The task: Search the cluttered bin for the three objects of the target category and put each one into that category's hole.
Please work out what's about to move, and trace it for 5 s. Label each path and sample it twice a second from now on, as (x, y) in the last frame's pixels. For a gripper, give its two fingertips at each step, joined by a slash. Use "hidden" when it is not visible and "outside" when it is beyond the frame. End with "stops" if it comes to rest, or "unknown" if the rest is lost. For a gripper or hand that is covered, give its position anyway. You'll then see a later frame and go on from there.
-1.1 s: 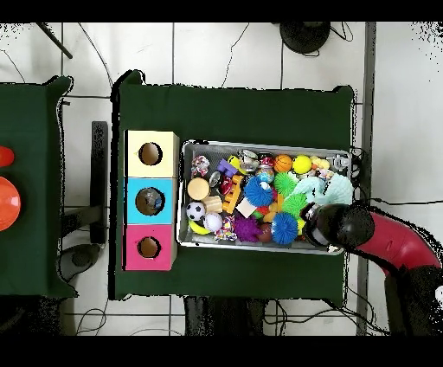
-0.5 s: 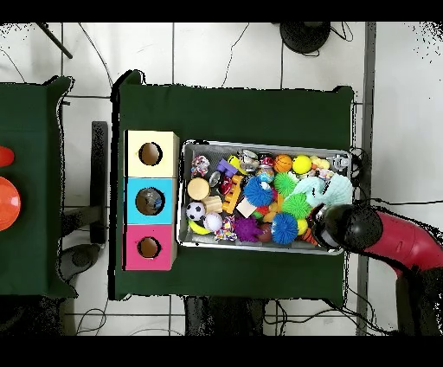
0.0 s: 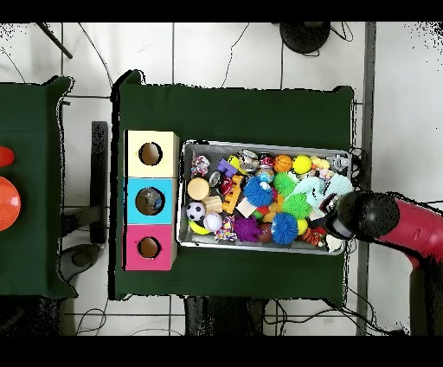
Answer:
light blue cloth: (323, 190) (321, 191) (319, 191) (315, 190) (312, 190) (307, 190) (304, 190) (296, 190) (285, 189) (278, 188) (274, 189)
green spiky ball: (285, 183) (285, 183) (285, 183) (284, 183) (283, 183) (281, 183) (279, 183) (271, 184) (260, 186) (255, 186) (251, 186)
green spiky ball: (296, 206) (296, 206) (296, 206) (296, 206) (296, 206) (294, 207) (292, 208) (287, 209) (281, 211) (279, 212) (277, 212)
blue spiky ball: (259, 192) (259, 192) (259, 192) (259, 192) (259, 192) (258, 192) (258, 192) (252, 193) (243, 194) (239, 195) (237, 196)
blue spiky ball: (284, 228) (284, 228) (284, 228) (284, 228) (284, 228) (284, 230) (283, 231) (281, 232) (277, 234) stops
small orange basketball: (282, 163) (282, 163) (282, 163) (282, 163) (282, 163) (280, 163) (278, 163) (273, 162) (265, 162) (261, 162) (259, 161)
yellow smiley ball: (302, 164) (302, 164) (302, 164) (302, 164) (300, 164) (299, 163) (298, 163) (292, 163) (285, 163) (280, 163) (278, 163)
cream cloth: (335, 235) (336, 233) (336, 233) (334, 232) (332, 231) (330, 230) (330, 230) (328, 227) (324, 223) (320, 219) (318, 216)
purple spiky ball: (247, 228) (247, 228) (247, 228) (247, 228) (247, 228) (247, 228) (247, 228) (244, 229) (239, 230) stops
pale wooden block: (246, 207) (246, 207) (246, 207) (246, 207) (246, 207) (246, 207) (246, 207) (241, 208) (233, 209) (230, 211) (228, 212)
orange toy brick: (233, 193) (233, 193) (233, 193) (233, 193) (233, 193) (233, 193) (233, 193) (228, 193) (220, 191) (217, 191) (216, 192)
small brown football: (265, 232) (265, 232) (265, 232) (265, 232) (265, 232) (264, 232) (264, 233) (261, 233) (256, 233) stops
robot gripper: (324, 203)/(320, 225) (328, 188)/(324, 212) (326, 183)/(322, 206) (321, 185)/(318, 208) (319, 185)/(316, 208) (315, 186)/(313, 207) (314, 186)/(312, 207) (306, 185)/(303, 207) (293, 184)/(290, 206) (285, 182)/(282, 205) (278, 182)/(276, 205)

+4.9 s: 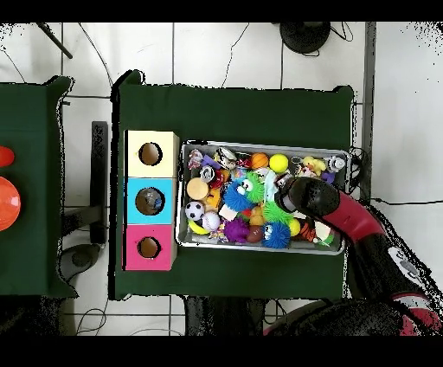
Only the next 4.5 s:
light blue cloth: (275, 188) (270, 190) (256, 199) (254, 201) (254, 203) (251, 206) (249, 208) (248, 208) (250, 207) (251, 206)
green spiky ball: (278, 212) (275, 213) (271, 217) (268, 220) (268, 221) (267, 223) hidden hidden hidden hidden
cream cloth: (318, 217) (314, 212) (302, 197) (300, 196) (300, 196) (299, 196) (295, 195) (291, 195) stops
robot gripper: (280, 181)/(277, 204) (273, 183)/(271, 206) (258, 190)/(256, 211) (257, 191)/(255, 213) (258, 194)/(255, 215) (251, 195)/(248, 217) (244, 200)/(242, 222) (234, 204)/(232, 228) (223, 213)/(222, 236) (222, 217)/(221, 239)

